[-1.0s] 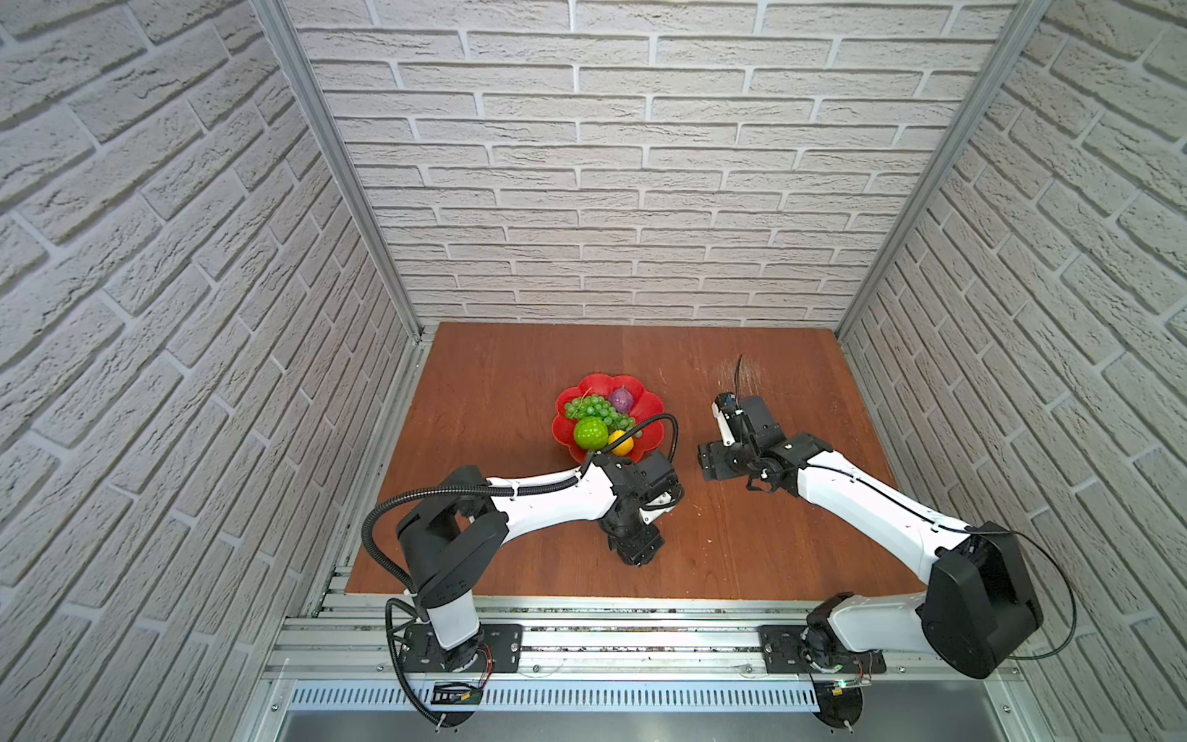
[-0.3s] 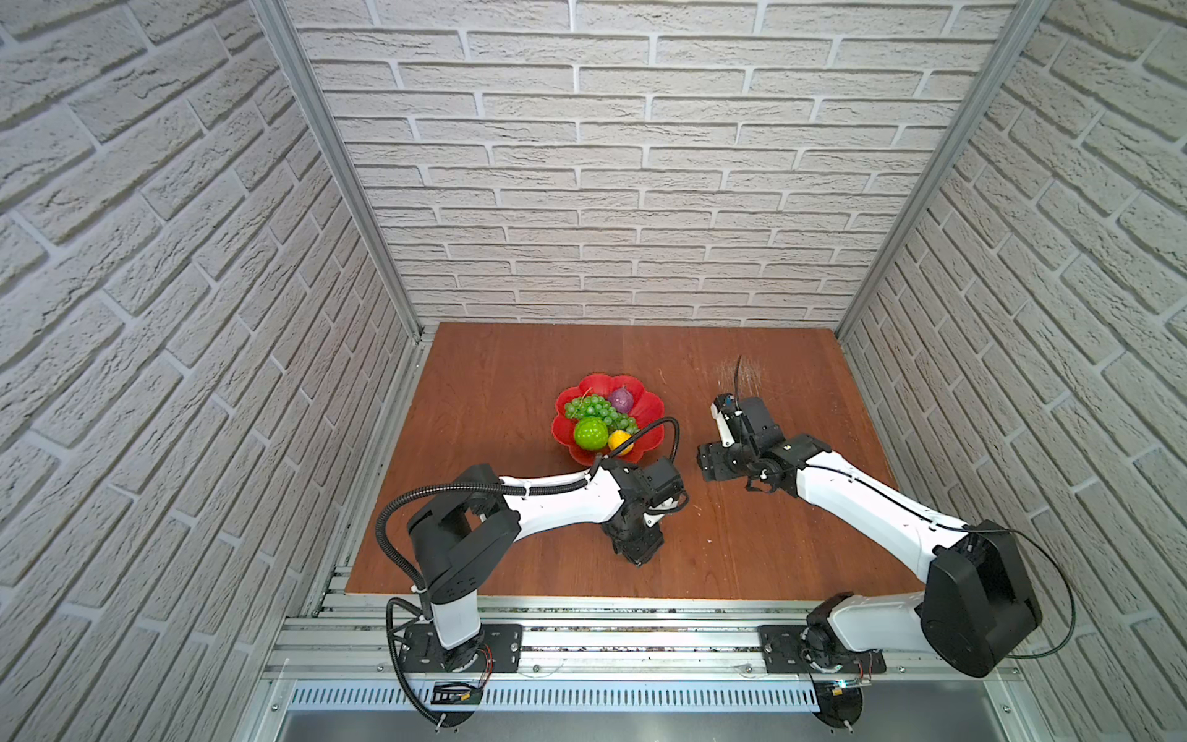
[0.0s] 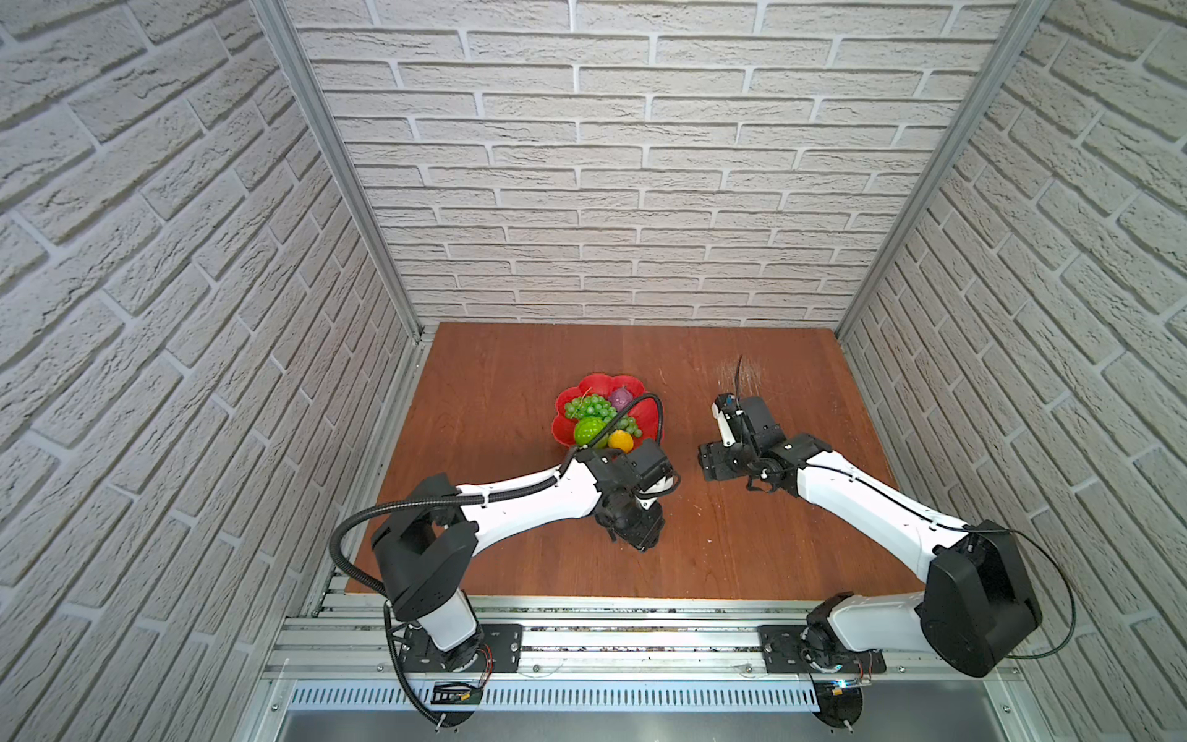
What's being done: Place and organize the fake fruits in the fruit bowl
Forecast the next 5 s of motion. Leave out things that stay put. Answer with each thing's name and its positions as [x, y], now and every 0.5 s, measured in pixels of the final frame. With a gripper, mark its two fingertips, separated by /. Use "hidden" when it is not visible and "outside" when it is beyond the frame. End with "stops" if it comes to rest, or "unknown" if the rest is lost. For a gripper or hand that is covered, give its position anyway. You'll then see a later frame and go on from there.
dark fake avocado: [638, 534] [639, 452] [641, 406] stops
left gripper: [627, 529]/[649, 545] [638, 442]/[644, 464] [647, 393]/[642, 419] [646, 397]/[640, 421] [646, 398]/[640, 422] [649, 397]/[643, 423] [645, 398]/[640, 426] [621, 407]/[617, 436] [549, 420]/[547, 447] [497, 441]/[497, 467] [493, 448]/[493, 473]
right gripper: [705, 477]/[701, 451] [702, 474]/[699, 448] [701, 473]/[697, 447] [701, 474]/[697, 448] [701, 475]/[697, 449] [701, 475]/[697, 449] [704, 475]/[700, 448] [712, 473]/[707, 445] [736, 460]/[733, 430] [754, 470]/[752, 442] [753, 479]/[751, 453]

